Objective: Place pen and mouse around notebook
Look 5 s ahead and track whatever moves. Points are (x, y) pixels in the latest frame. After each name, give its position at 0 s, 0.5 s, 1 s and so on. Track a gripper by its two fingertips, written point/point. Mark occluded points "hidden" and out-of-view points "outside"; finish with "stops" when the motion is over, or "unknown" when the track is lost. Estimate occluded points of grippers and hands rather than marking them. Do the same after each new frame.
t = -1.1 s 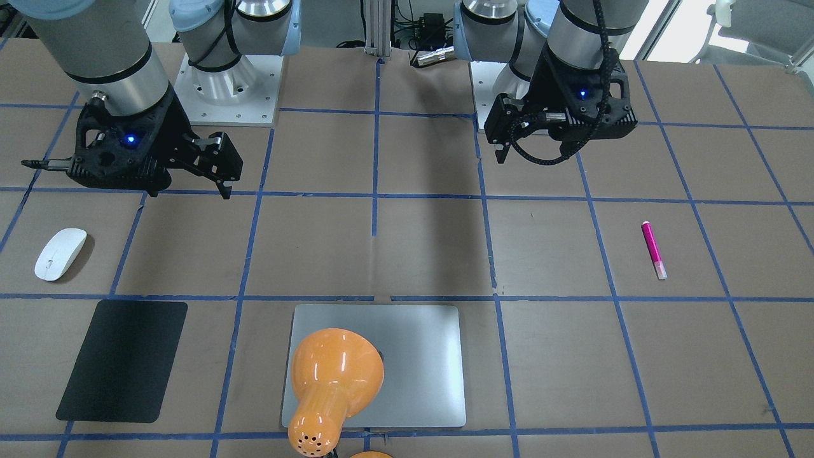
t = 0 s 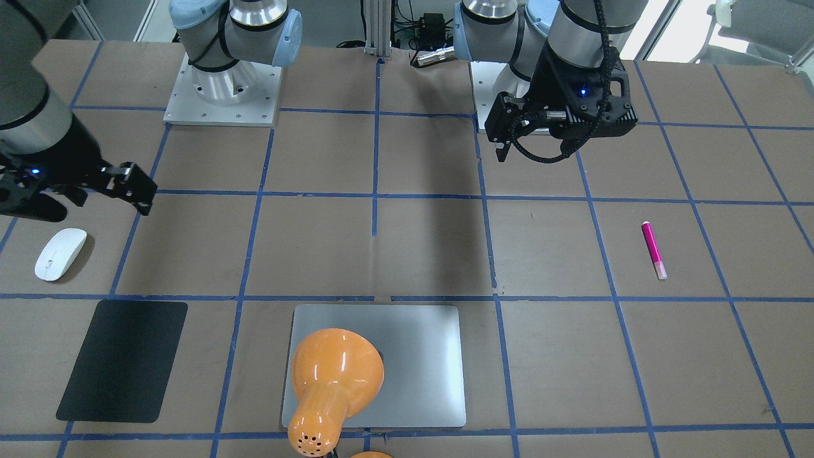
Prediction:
white computer mouse: (60, 254) (60, 254) (60, 254) (60, 254) (60, 254) (53, 258) (35, 270) (26, 285) (69, 318) (113, 351) (128, 361)
pink pen: (654, 251) (654, 251) (654, 251) (654, 251) (654, 251) (654, 250) (654, 250) (640, 248) (552, 241) (463, 234) (409, 235)
robot's left gripper: (561, 155)/(503, 159) (604, 188)/(553, 194) (670, 229)/(626, 231) (667, 245)/(628, 241) (664, 248)/(627, 245) (650, 250)/(641, 250) (652, 251)/(644, 251) (645, 244)/(638, 245) (581, 250)/(575, 254) (468, 238)/(464, 244) (393, 228)/(392, 235)
robot's right gripper: (142, 211)/(83, 203) (73, 248)/(21, 240) (71, 254)/(22, 248) (80, 247)/(33, 241) (83, 248)/(37, 242) (83, 249)/(41, 244) (57, 255)/(24, 250) (70, 289)/(33, 287) (132, 341)/(97, 339) (142, 350)/(105, 349) (148, 340)/(96, 338)

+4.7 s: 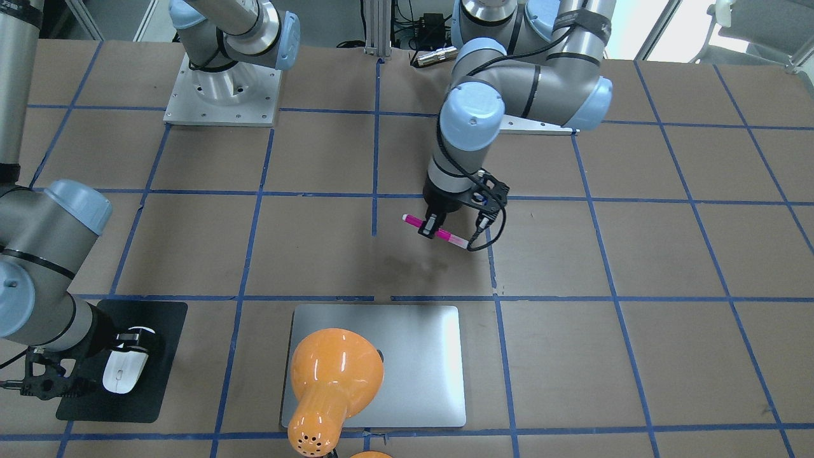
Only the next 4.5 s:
pink pen: (435, 232) (397, 236) (373, 240) stops
robot's left gripper: (435, 229)/(432, 236) (382, 232)/(380, 239) (373, 234)/(370, 245) (399, 208)/(376, 238) (493, 170)/(444, 185) (581, 145)/(527, 153) (595, 137)/(541, 146) stops
robot's right gripper: (149, 347)/(103, 345) (146, 333)/(92, 331) (161, 276)/(101, 276) (196, 236)/(133, 233) (214, 195)/(148, 191) stops

